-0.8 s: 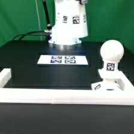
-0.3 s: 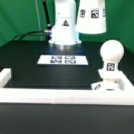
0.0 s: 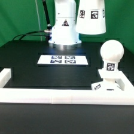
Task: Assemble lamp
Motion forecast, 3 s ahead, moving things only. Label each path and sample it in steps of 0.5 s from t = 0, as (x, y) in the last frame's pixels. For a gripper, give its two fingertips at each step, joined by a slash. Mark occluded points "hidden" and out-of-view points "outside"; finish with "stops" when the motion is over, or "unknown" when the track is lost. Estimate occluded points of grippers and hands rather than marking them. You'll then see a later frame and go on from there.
white lamp shade: (91, 14) (97, 19) (105, 29) (112, 39) (112, 45) (112, 52) (112, 55)
gripper: outside outside (124, 9)/(126, 8) (125, 22)/(127, 22) (126, 25)/(127, 25) (126, 34)/(128, 34) (122, 38)/(131, 38)

